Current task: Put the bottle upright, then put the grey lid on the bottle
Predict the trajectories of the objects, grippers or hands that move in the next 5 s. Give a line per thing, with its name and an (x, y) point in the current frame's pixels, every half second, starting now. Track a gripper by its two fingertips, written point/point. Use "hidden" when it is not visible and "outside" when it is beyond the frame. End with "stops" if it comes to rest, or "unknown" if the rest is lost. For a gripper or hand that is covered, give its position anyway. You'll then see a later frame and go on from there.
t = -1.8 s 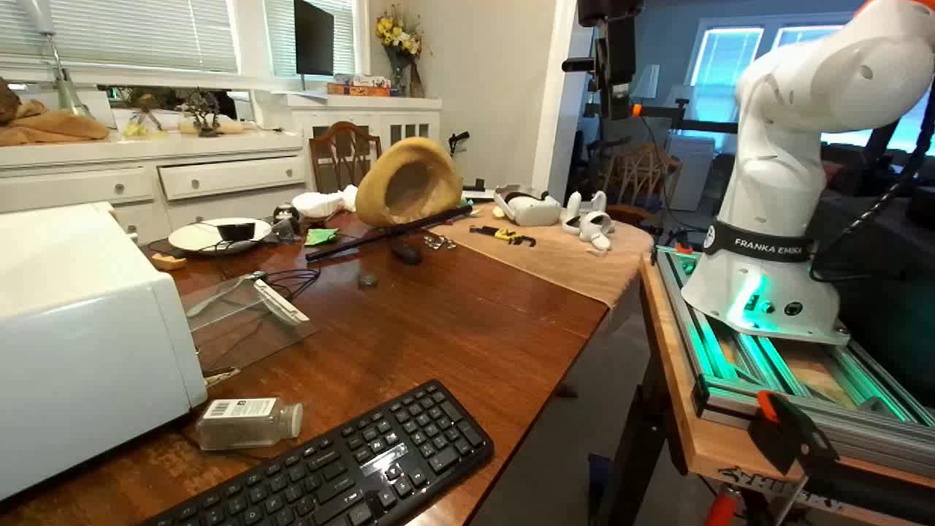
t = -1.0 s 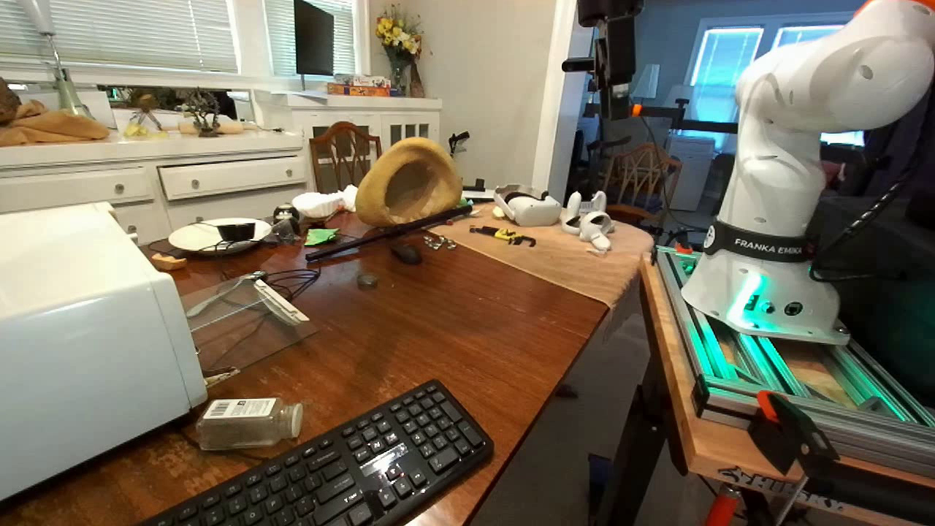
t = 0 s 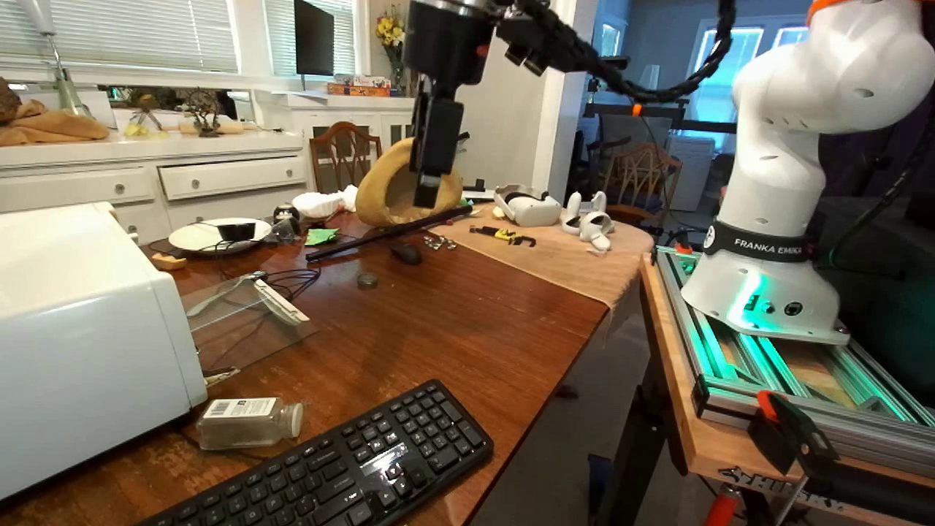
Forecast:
gripper: (417, 171)/(424, 203) (382, 213)/(367, 251) (376, 209)/(359, 246) (329, 295)/(307, 343) (253, 374)/(220, 441) (209, 387)/(157, 452) (211, 382)/(157, 446) (239, 348)/(198, 404) (281, 350)/(250, 405) stops

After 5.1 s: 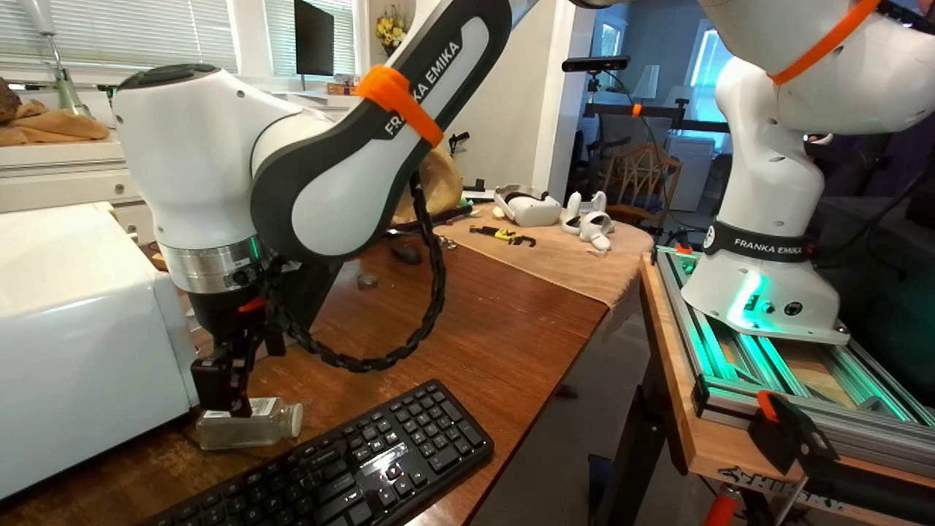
clear spice bottle: (248, 424) (250, 421) (298, 394) (350, 366) (402, 338) (447, 323) (469, 309) (453, 297) (439, 282) (422, 279) (410, 283)
gripper: (275, 354)/(243, 410) (272, 375)/(246, 430) (261, 398)/(247, 429) (293, 384)/(279, 414) (407, 332)/(397, 350) (472, 316)/(462, 325) (469, 310)/(452, 313) (462, 306)/(444, 308) (451, 279)/(430, 277) (435, 289)/(412, 286) (422, 291)/(398, 288)

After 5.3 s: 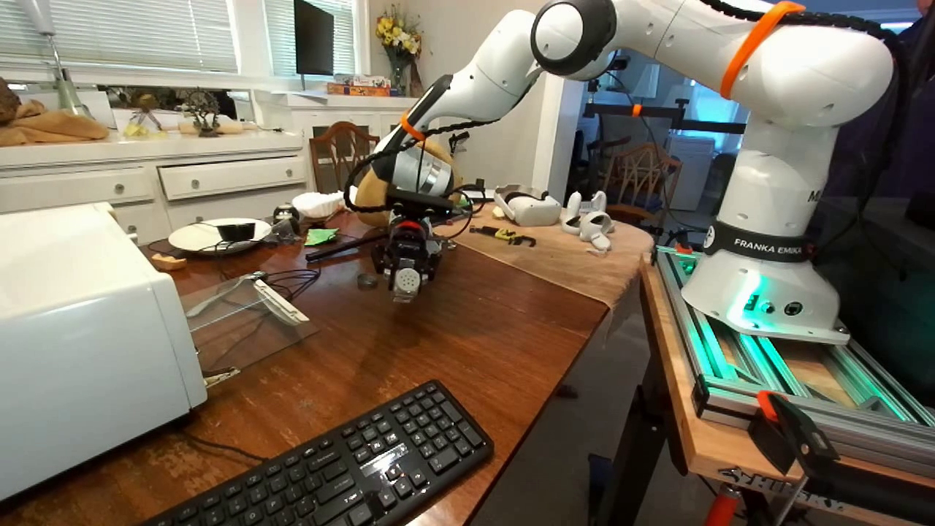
clear spice bottle: (406, 285) (406, 285) (405, 282) (406, 285) (409, 296) (410, 299) (411, 301) (414, 303) (417, 305) (419, 289) (418, 255)
gripper: (420, 292)/(396, 289) (420, 292)/(396, 289) (418, 287)/(394, 283) (416, 291)/(393, 289) (424, 300)/(401, 299) (439, 292)/(396, 292) (446, 297)/(405, 303) (434, 312)/(393, 317) (432, 320)/(402, 325) (434, 318)/(413, 320) (442, 262)/(421, 257)

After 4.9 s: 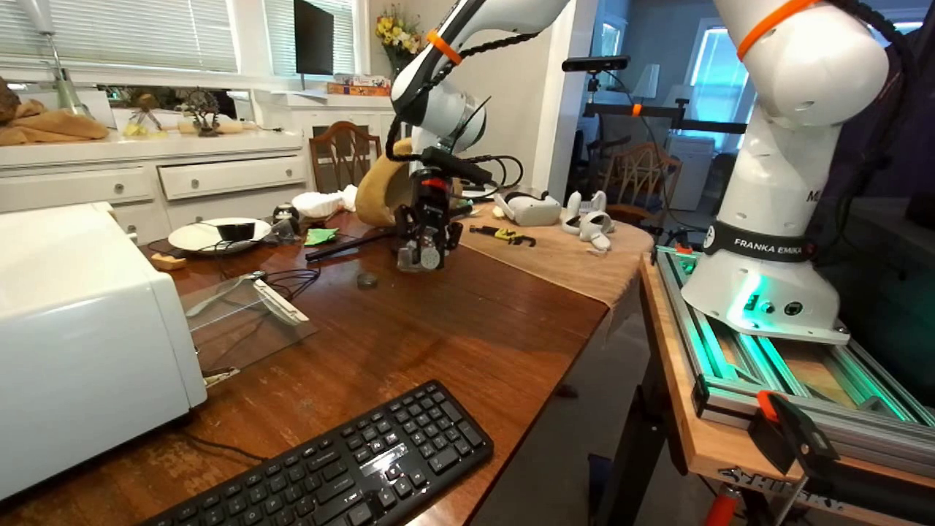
clear spice bottle: (418, 257) (419, 242) (426, 251) (432, 257) (441, 269) (451, 283) (446, 301) (443, 305) (443, 304) stops
gripper: (440, 270)/(420, 265) (443, 244)/(422, 234) (451, 243)/(427, 232) (456, 249)/(432, 239) (467, 255)/(441, 249) (475, 268)/(449, 265) (465, 293)/(440, 292) stops

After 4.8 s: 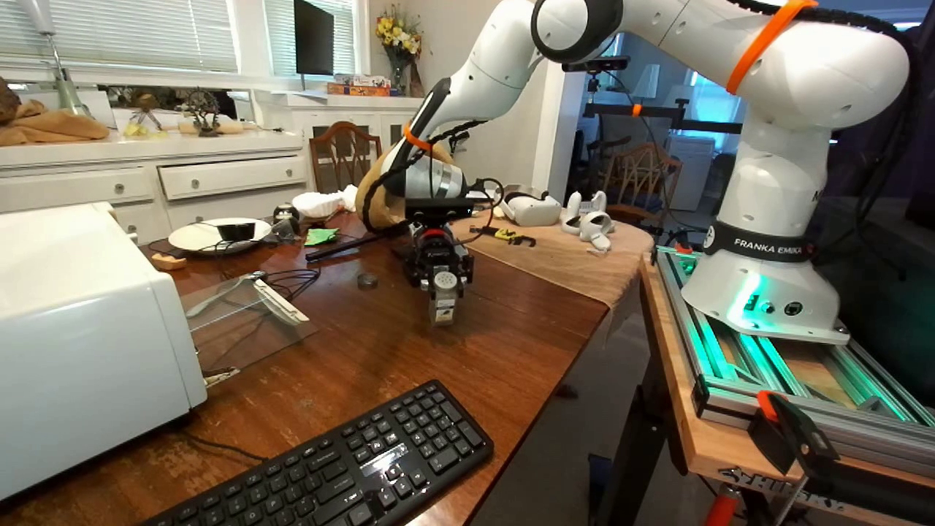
gripper: (463, 295)/(438, 297) (472, 291)/(429, 296) (472, 282)/(426, 288) (456, 268)/(414, 272) (440, 275)/(403, 287) (412, 253)/(378, 262) (397, 254)/(361, 254) (395, 257)/(361, 261) (375, 267)/(340, 274) (376, 276)/(342, 283) (369, 279)/(350, 283)

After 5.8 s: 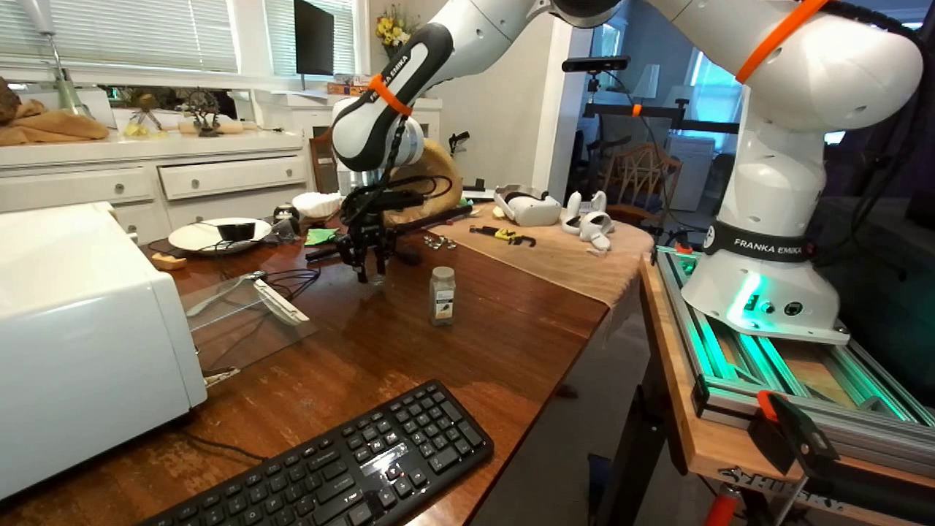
grey lid: (375, 279) (403, 263) (418, 248) (421, 241) (424, 245) (436, 248) (441, 257) (442, 263) stops
gripper: (381, 277)/(364, 282) (407, 260)/(392, 266) (418, 244)/(405, 252) (422, 239)/(409, 247) (422, 243)/(409, 251) (440, 246)/(429, 255) (437, 251)/(427, 261) (439, 259)/(430, 269) (441, 261)/(431, 270) (438, 263)/(429, 272) (436, 266)/(424, 278)

